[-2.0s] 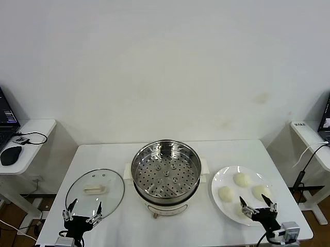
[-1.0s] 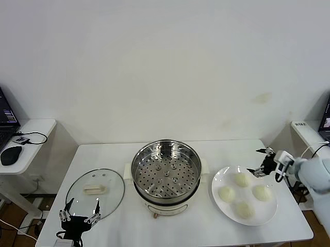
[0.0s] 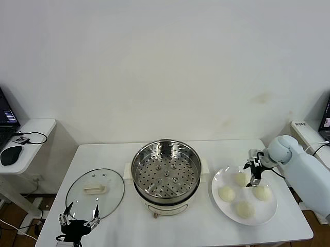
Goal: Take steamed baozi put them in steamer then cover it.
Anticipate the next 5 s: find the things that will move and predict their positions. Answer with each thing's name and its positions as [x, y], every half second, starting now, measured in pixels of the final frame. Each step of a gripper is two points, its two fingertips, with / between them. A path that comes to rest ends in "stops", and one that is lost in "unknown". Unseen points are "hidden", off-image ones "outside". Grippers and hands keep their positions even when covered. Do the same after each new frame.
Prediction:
white baozi: [242, 180] [242, 179] [242, 177] [231, 160] [211, 132] [179, 133] [166, 139] [166, 148] [165, 154] [164, 157] [163, 157]
robot's left gripper: [73, 202]/[97, 204] [74, 204]/[98, 206] [75, 205]/[99, 207] [75, 203]/[100, 205] [71, 199]/[96, 201] [71, 196]/[96, 198] [72, 200]/[97, 202] [73, 204]/[98, 206] [75, 206]/[99, 208] [76, 207]/[100, 209] [77, 209]/[101, 211]
robot's right gripper: [243, 170]/[245, 187] [242, 173]/[243, 189] [243, 175]/[244, 183] [237, 155]/[238, 163] [198, 124]/[199, 133] [165, 128]/[171, 137] [159, 144]/[169, 149] [161, 151]/[171, 154] [160, 156]/[170, 159] [157, 156]/[170, 161] [154, 144]/[171, 154]

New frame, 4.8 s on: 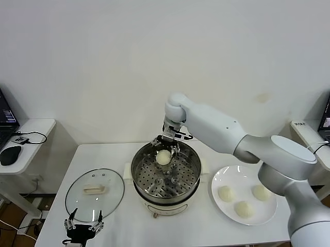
white baozi: [226, 193] [226, 193] [226, 193] [226, 193] [226, 193] [226, 193] [226, 193] [226, 193] [226, 192] [230, 170] [199, 142]
robot's left gripper: [77, 208]/[101, 210] [78, 207]/[101, 210] [78, 205]/[102, 208] [80, 206]/[104, 208] [80, 207]/[103, 210] [82, 209]/[105, 211] [82, 210]/[105, 213] [82, 211]/[105, 213] [83, 210]/[105, 212] [81, 205]/[104, 207] [77, 200]/[101, 202]
robot's right gripper: [154, 151]/[172, 158] [165, 130]/[178, 146] [212, 132]/[218, 152] [230, 155]/[234, 174] [230, 175]/[233, 193] [229, 186]/[231, 204] [228, 186]/[229, 204] [227, 187]/[228, 203] [229, 186]/[229, 199] [227, 158]/[228, 172] [191, 137]/[193, 150]

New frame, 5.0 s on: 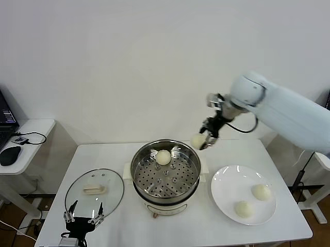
white baozi: [199, 142] [167, 155] [145, 170] [145, 175] stops
robot's left gripper: [77, 200]/[101, 202] [73, 194]/[98, 195] [73, 193]/[98, 194] [74, 193]/[100, 194] [76, 194]/[102, 196] [79, 199]/[103, 201] [82, 205]/[106, 208] [81, 209]/[105, 211] [82, 211]/[105, 213] stops
robot's right gripper: [191, 137]/[193, 150] [156, 149]/[158, 162] [146, 167]/[148, 180] [145, 168]/[149, 184] [156, 152]/[160, 170] [201, 148]/[208, 168] [228, 175]/[235, 196] [237, 192]/[243, 212] [240, 200]/[246, 219] [243, 201]/[248, 220] [244, 204]/[248, 220]

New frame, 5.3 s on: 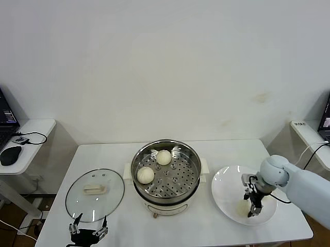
white baozi: [245, 208] [237, 180] [195, 144] [169, 155] [164, 171] [165, 185] [165, 188] stops
robot's left gripper: [82, 213]/[105, 215] [80, 208]/[103, 210] [75, 205]/[99, 207] [72, 205]/[97, 206] [72, 205]/[96, 206] [72, 206]/[97, 206] [73, 206]/[97, 207] [76, 205]/[100, 206] [80, 201]/[104, 203] [86, 204]/[109, 207] [85, 208]/[107, 210]
robot's right gripper: [245, 202]/[248, 217] [233, 169]/[236, 183] [189, 139]/[195, 152] [160, 153]/[172, 163] [158, 172]/[173, 177] [158, 186]/[174, 188] [155, 186]/[176, 190] [159, 161]/[179, 173] [207, 141]/[216, 162] [246, 161]/[250, 181] [259, 177]/[262, 196]

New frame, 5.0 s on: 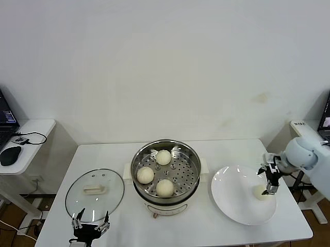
white baozi: [262, 192] [262, 192] [262, 192] [261, 192] [250, 181] [232, 165] [214, 148] [191, 148] [177, 157] [179, 168] [179, 171]
robot's left gripper: [85, 208]/[107, 210] [84, 211]/[107, 213] [85, 212]/[107, 215] [85, 213]/[107, 215] [86, 213]/[108, 216] [85, 210]/[107, 213] [78, 207]/[102, 209] [76, 205]/[100, 207] [76, 204]/[99, 206] [77, 205]/[101, 206] [79, 203]/[102, 205]
robot's right gripper: [259, 177]/[262, 196] [260, 183]/[262, 201] [258, 184]/[260, 202] [258, 185]/[260, 200] [261, 184]/[262, 197] [252, 169]/[253, 182] [215, 144]/[215, 157] [180, 138]/[182, 151] [175, 156]/[178, 168] [176, 167]/[179, 179] [178, 157]/[181, 174]

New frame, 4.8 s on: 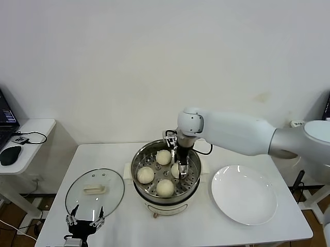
glass lid with cream handle: [95, 196] [95, 196] [95, 196] [95, 196] [95, 196] [95, 196] [95, 196] [95, 195] [95, 193] [94, 192] [88, 192]
robot's left gripper: [78, 204]/[102, 206] [77, 199]/[101, 200] [75, 188]/[99, 190] [77, 178]/[99, 184] [84, 179]/[97, 190] [85, 182]/[91, 194] [85, 178]/[89, 191] [87, 171]/[91, 183] [88, 170]/[93, 180] [91, 175]/[93, 178] [86, 176]/[87, 177]
robot's right gripper: [177, 164]/[180, 180] [177, 138]/[177, 156] [198, 104]/[185, 118] [245, 123]/[226, 127] [271, 154]/[251, 154] [277, 167]/[256, 165] [282, 172]/[261, 170] [283, 176]/[262, 173] stops

